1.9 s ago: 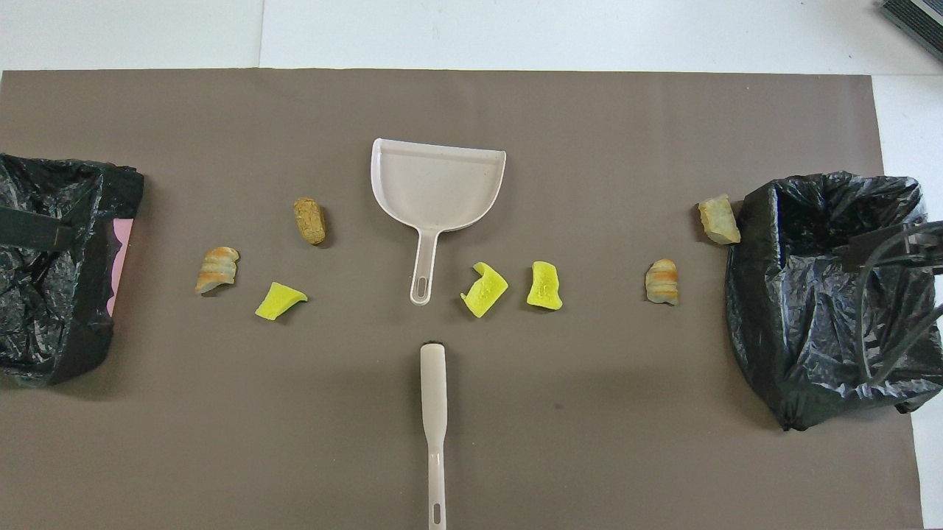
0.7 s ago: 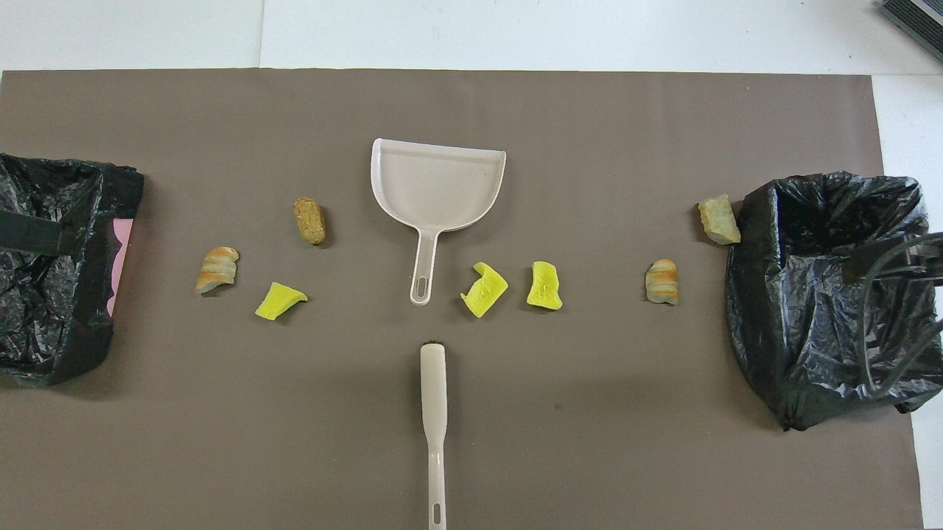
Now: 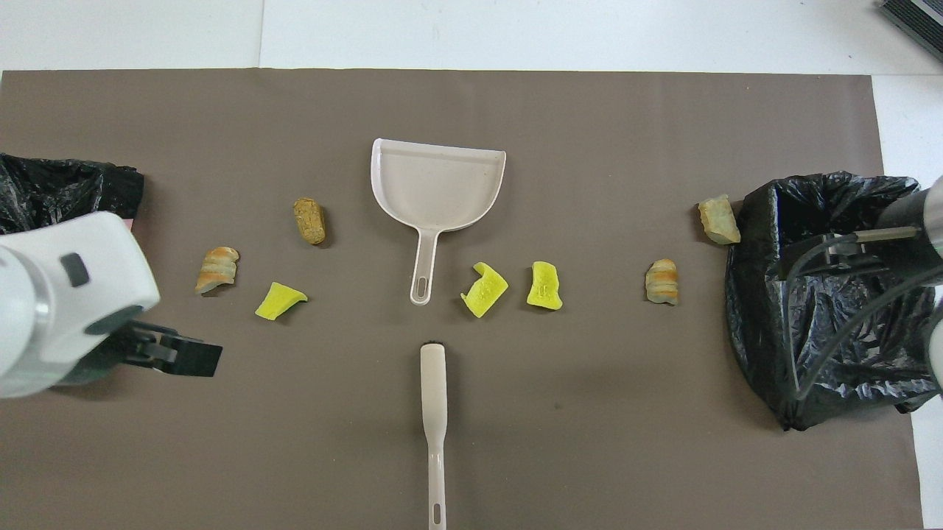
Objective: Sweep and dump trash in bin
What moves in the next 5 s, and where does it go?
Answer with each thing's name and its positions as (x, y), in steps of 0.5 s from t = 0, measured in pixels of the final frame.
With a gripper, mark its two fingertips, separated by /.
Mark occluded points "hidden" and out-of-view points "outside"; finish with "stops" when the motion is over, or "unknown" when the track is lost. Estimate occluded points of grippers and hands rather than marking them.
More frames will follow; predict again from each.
beige dustpan: (436, 203) (436, 203) (436, 203) (436, 203) (436, 203) (436, 203) (436, 204) (445, 205) (469, 192) (506, 179) (511, 203)
beige hand brush: (435, 436) (435, 436) (435, 436) (435, 436) (435, 436) (435, 436) (421, 434) (367, 413) (288, 379) (209, 341) (171, 320)
robot's left gripper: (204, 350)/(118, 328) (344, 429)/(269, 411) (427, 466)/(359, 455) (455, 481)/(394, 474) (461, 476)/(410, 471) (444, 479)/(426, 478) (436, 488)/(420, 487) (375, 468)/(358, 467) (289, 425)/(271, 424) (203, 386)/(185, 385) (175, 359)/(157, 359)
robot's right gripper: (864, 265)/(783, 269) (741, 241)/(668, 243) (620, 235)/(557, 230) (552, 238)/(492, 229) (498, 253)/(442, 241) (462, 251)/(408, 238) (453, 256)/(411, 247) (449, 260)/(421, 254) (457, 246)/(438, 243) (530, 223)/(509, 225) (562, 241)/(544, 251)

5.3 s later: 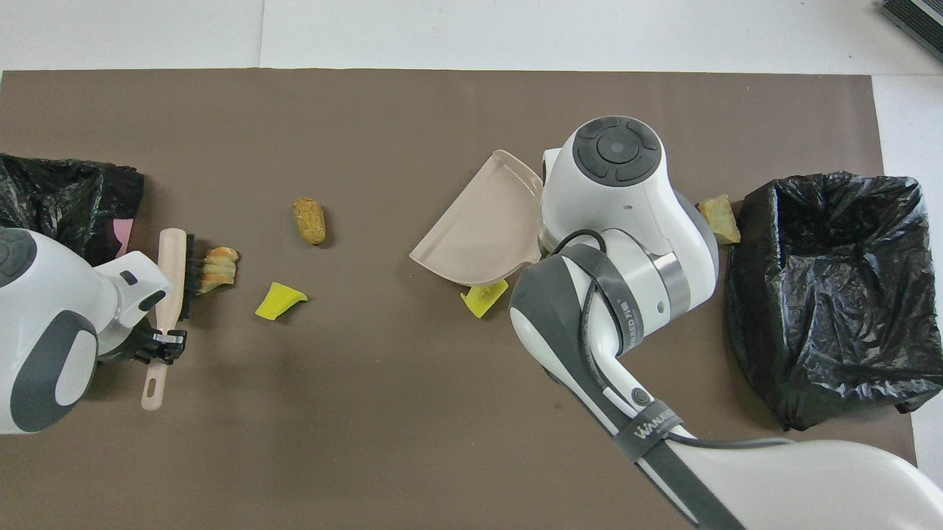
beige dustpan: (495, 236) (456, 268) (436, 283) (442, 282) (448, 283) (453, 288) (456, 297) (454, 309) stops
beige hand brush: (167, 315) (198, 317) (261, 326) (304, 332) (312, 334) (301, 348) (329, 364) (383, 364) (372, 337) (292, 273) (271, 251)
striped croissant piece: (218, 269) (230, 276) (296, 294) (340, 300) (356, 301) (354, 300) (374, 304) (414, 312) (429, 310) stops
yellow sponge scrap: (280, 300) (280, 300) (314, 315) (344, 326) (354, 332) (352, 333) (384, 338) (442, 347) stops
yellow sponge scrap: (485, 290) (485, 290) (488, 290) (498, 290) (506, 290) (512, 289) (514, 289) hidden hidden hidden hidden
robot's left gripper: (168, 356)/(150, 357) (203, 356)/(186, 358) (267, 364)/(251, 365) (314, 371)/(299, 372) (322, 365)/(306, 366) (318, 380)/(302, 387) (341, 395)/(325, 401) (401, 403)/(385, 405) (389, 380)/(373, 382) (272, 297)/(256, 297) (257, 287)/(243, 283)
robot's right gripper: (558, 261)/(545, 276) (525, 278)/(518, 297) (491, 292)/(487, 311) (513, 286)/(508, 304) (512, 288)/(508, 306) (523, 279)/(522, 298) (520, 285)/(521, 304) (518, 294)/(519, 312) stops

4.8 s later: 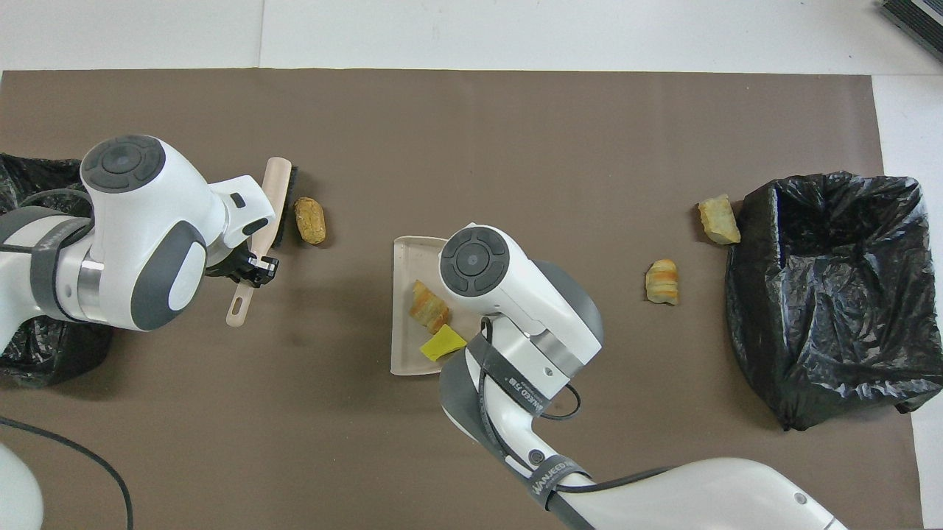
beige dustpan: (454, 306) (454, 306) (454, 304) (458, 298) (482, 271) (563, 242) (678, 227) (808, 237) (905, 268) (927, 288) (935, 294)
beige hand brush: (261, 240) (289, 268) (356, 315) (364, 323) (360, 344) (393, 409) (418, 468) (426, 484) stops
striped croissant piece: (429, 306) (429, 306) (429, 307) (433, 300) (459, 272) (538, 244) (652, 231) (783, 242) (881, 271) (886, 292) (827, 307)
golden brown nugget: (309, 221) (332, 228) (414, 266) hidden (514, 250) (587, 231) (702, 216) (832, 224) (932, 245) (918, 258) (801, 271)
yellow sponge scrap: (442, 343) (442, 343) (442, 341) (445, 335) (469, 311) (550, 284) (669, 273) (803, 284) (909, 312) (924, 330) (924, 336)
robot's left gripper: (257, 279)/(241, 277) (278, 306)/(264, 301) (354, 356)/(340, 352) (372, 363)/(357, 361) (358, 373)/(341, 372) (407, 452)/(390, 452) (429, 525)/(413, 526) outside (447, 527)/(408, 527) (413, 420)/(350, 413) (267, 289)/(192, 276)
robot's right gripper: (519, 294)/(519, 313) (519, 294)/(519, 313) (519, 294)/(519, 313) (520, 293)/(519, 311) (550, 268)/(548, 287) (644, 242)/(641, 262) (770, 222)/(770, 243) (908, 228)/(910, 249) outside outside outside

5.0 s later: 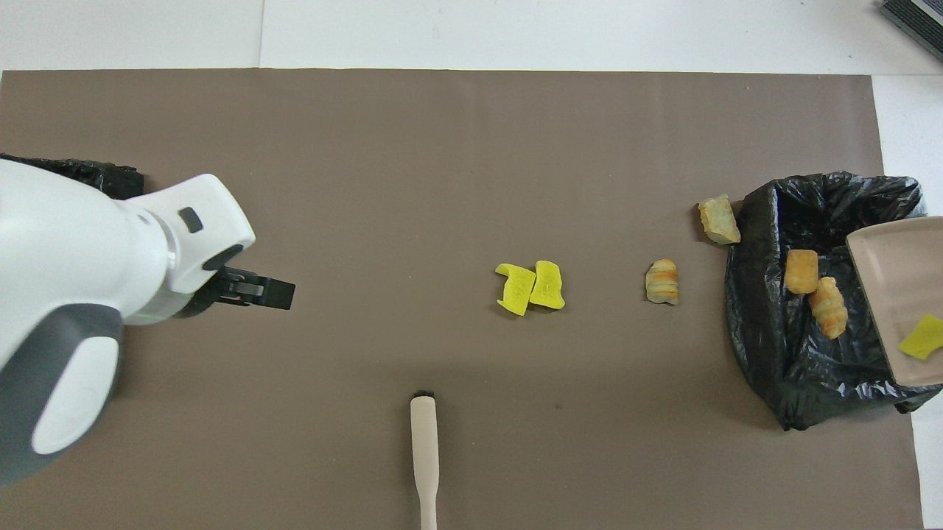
beige dustpan: (936, 294) (931, 287) (936, 286) (872, 276) (746, 245) (658, 223) (607, 216) (542, 223) (475, 220) (448, 227) (436, 230)
yellow sponge scrap: (925, 337) (906, 328) (884, 318) hidden hidden hidden (883, 315) stops
robot's left gripper: (283, 297)/(209, 284) (158, 266)/(73, 253) (111, 240)/(22, 229) (79, 235)/outside stops
robot's right gripper: outside outside outside outside (843, 239)/(840, 262) (736, 264)/(724, 281) (664, 283)/(645, 293) (567, 290)/(547, 294) (470, 282)/(450, 281) (451, 279)/(417, 276) (491, 283)/(433, 278)

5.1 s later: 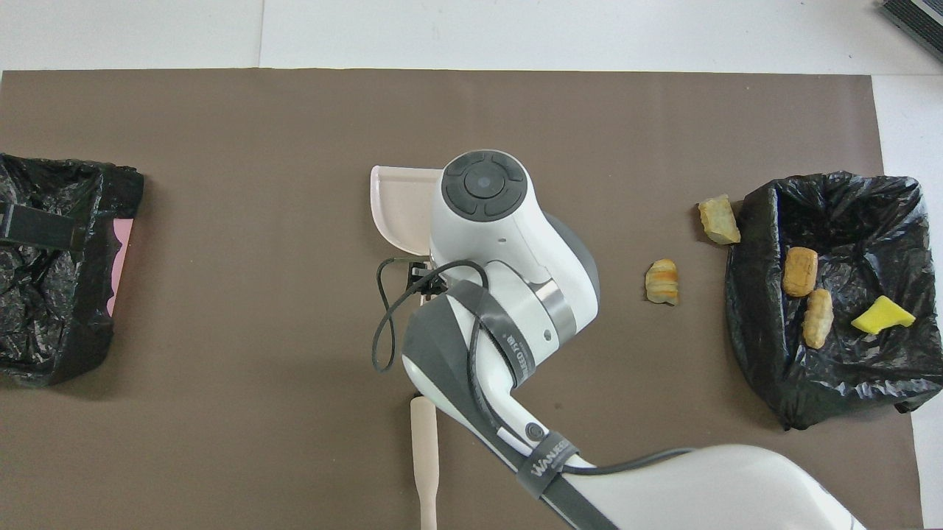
beige dustpan: (436, 230) (436, 230) (436, 230) (436, 230) (436, 230) (436, 230) (436, 230) (437, 229) (438, 223) (426, 218) (412, 256)
beige hand brush: (426, 484) (426, 484) (426, 484) (426, 484) (427, 484) (430, 484) (448, 470) (522, 410) (625, 322) (721, 268) (720, 261)
robot's left gripper: (74, 239)/outside (84, 240)/outside (95, 241)/(5, 231) (215, 248)/(130, 229) (389, 276)/(319, 263) (462, 289)/(403, 281) (463, 300)/(409, 294) (446, 307)/(418, 304) (437, 301)/(418, 299) (393, 299)/(375, 290) (336, 311)/(326, 294)
robot's right gripper: (490, 299)/(430, 296) (465, 396)/(406, 403) (464, 495)/(404, 505) (464, 518)/(405, 527) (455, 515)/(413, 522) (440, 518)/(425, 518) (451, 510)/(436, 510) (521, 444)/(504, 442) (641, 340)/(625, 340) (739, 282)/(722, 284) (745, 273)/(729, 275)

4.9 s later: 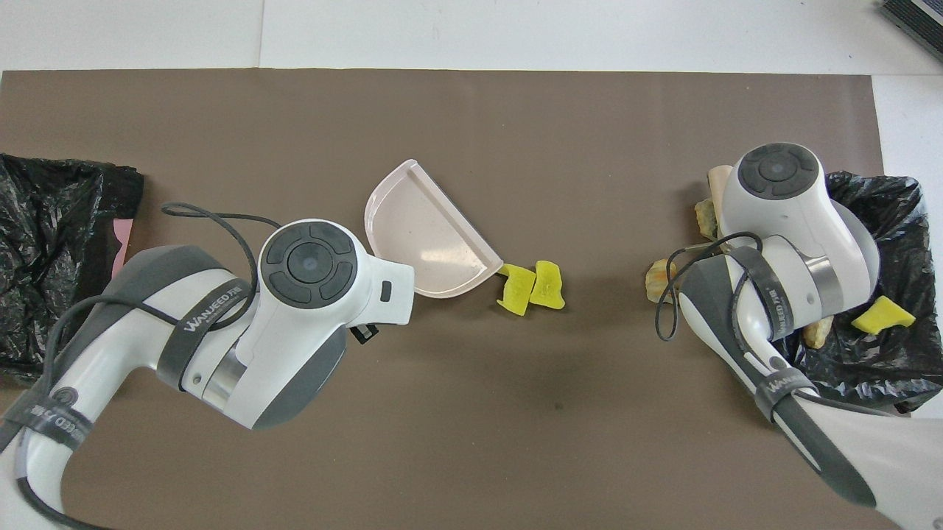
beige dustpan: (415, 246) (404, 285) (401, 308) (420, 324) (426, 330) stops
beige hand brush: (732, 256) (684, 273) (640, 281) (716, 255) (694, 283) (607, 304) (531, 335) (547, 314) (653, 295) (686, 347) (655, 363)
yellow sponge scrap: (516, 289) (514, 308) (514, 308) (514, 308) (514, 308) (514, 308) (487, 365) (456, 371) stops
yellow sponge scrap: (547, 286) (550, 289) (550, 289) (550, 289) (549, 289) (547, 290) (489, 333) (436, 352) stops
striped croissant piece: (663, 281) (662, 283) hidden (651, 299) (651, 299) hidden hidden hidden (629, 319) (629, 319) (618, 318)
pale bread chunk: (712, 219) hidden hidden (666, 231) (658, 233) (566, 257) (491, 291) (430, 312) stops
robot's left gripper: (348, 309)/(335, 292) (314, 317)/(308, 298) (308, 339)/(304, 319) (324, 353)/(321, 333) (330, 357)/(328, 337) (333, 364)/(330, 344) (334, 364)/(331, 345) (334, 365)/(331, 346) (334, 365)/(331, 346) (338, 369)/(333, 347) (347, 367)/(342, 346)
robot's right gripper: (746, 273)/(730, 275) (695, 291)/(679, 291) (646, 301)/(630, 302) (726, 275)/(709, 276) (708, 297)/(692, 299) (619, 320)/(605, 323) (544, 356)/(530, 360) (548, 342)/(533, 345) (662, 322)/(646, 322) (699, 369)/(683, 369) (672, 386)/(657, 387)

